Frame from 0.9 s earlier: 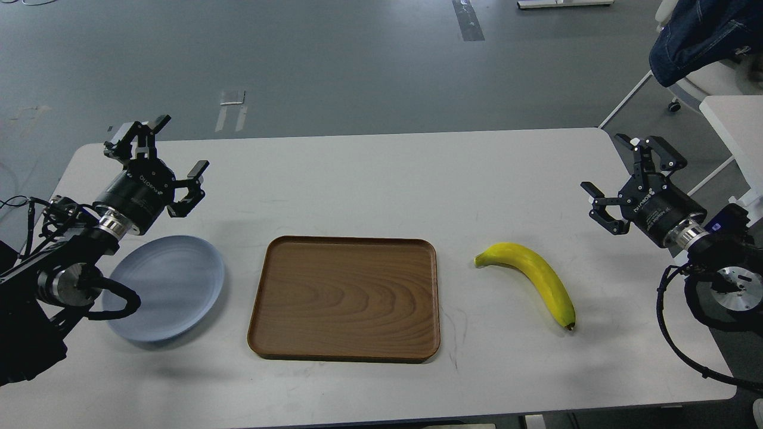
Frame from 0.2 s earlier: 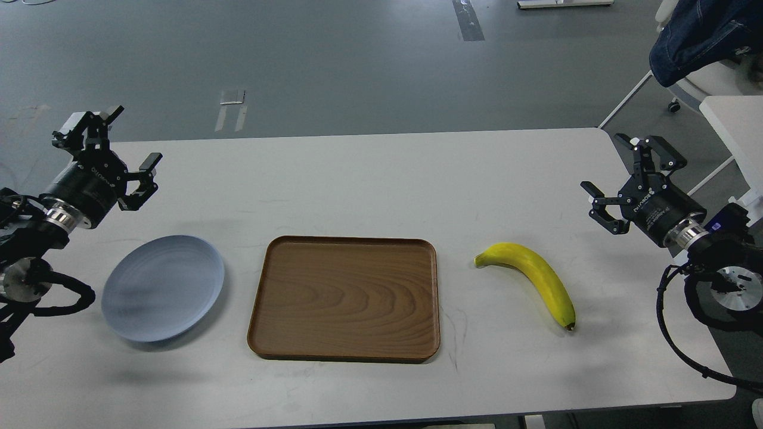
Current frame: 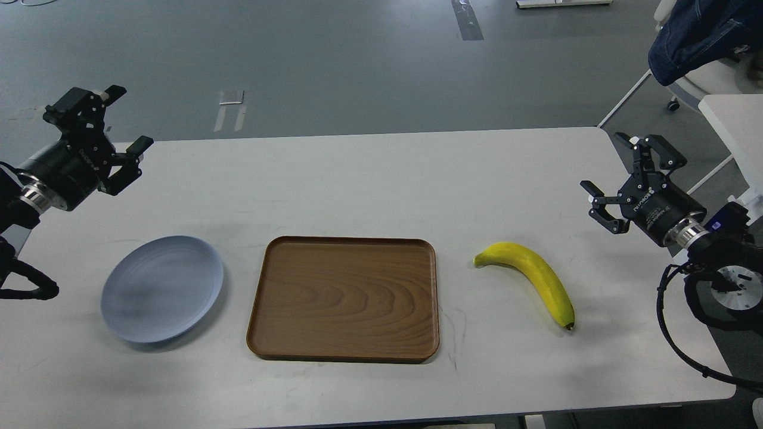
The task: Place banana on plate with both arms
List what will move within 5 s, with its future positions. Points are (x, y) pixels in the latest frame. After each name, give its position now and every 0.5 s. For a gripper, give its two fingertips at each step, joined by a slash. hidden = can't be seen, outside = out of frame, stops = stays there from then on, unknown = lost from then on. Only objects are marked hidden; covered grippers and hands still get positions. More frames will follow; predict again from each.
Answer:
light blue plate: (163, 288) (163, 288) (163, 288) (163, 288) (163, 288) (172, 269) (230, 227) (332, 250) (368, 281) (378, 284) (377, 286)
robot's left gripper: (115, 87)/(145, 134) (170, 182)/(141, 194) (109, 265)/(64, 256) (122, 275)/(84, 275) (116, 282)/(113, 282) (125, 272)/(125, 272) (173, 198)/(173, 198) (301, 214)/(301, 214) (335, 249)/(335, 249) (349, 249)/(349, 249) (349, 249)/(317, 239)

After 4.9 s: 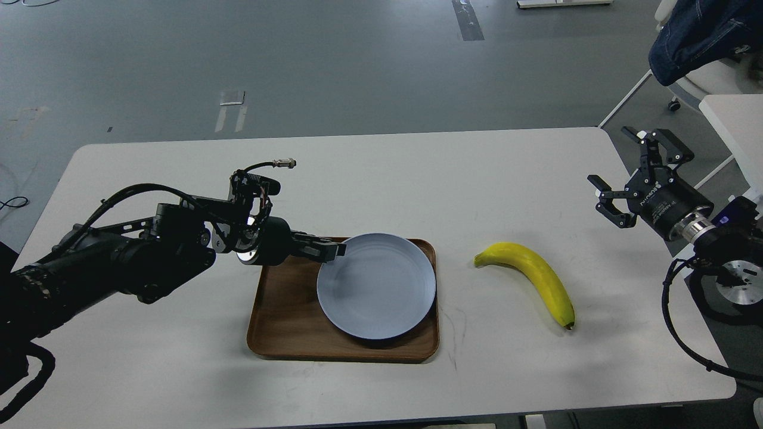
yellow banana: (534, 276) (534, 276) (534, 276) (534, 276) (534, 277) (535, 277) (535, 278) (480, 246) (406, 243) (377, 271) (373, 278)
robot's left gripper: (353, 252)/(322, 241) (297, 100)/(289, 138) (138, 85)/(178, 127) (136, 85)/(178, 127) (135, 85)/(176, 126) (133, 83)/(175, 125) (131, 82)/(173, 124) (124, 78)/(168, 120) (123, 74)/(168, 117) stops
robot's right gripper: (629, 128)/(596, 172) (630, 128)/(596, 172) (616, 133)/(589, 178) (565, 169)/(588, 191) (545, 259)/(579, 246) (530, 270)/(558, 254) (539, 275)/(541, 274) (500, 215)/(502, 214) (401, 245)/(404, 243) (374, 274)/(393, 260) (374, 239)/(408, 223)

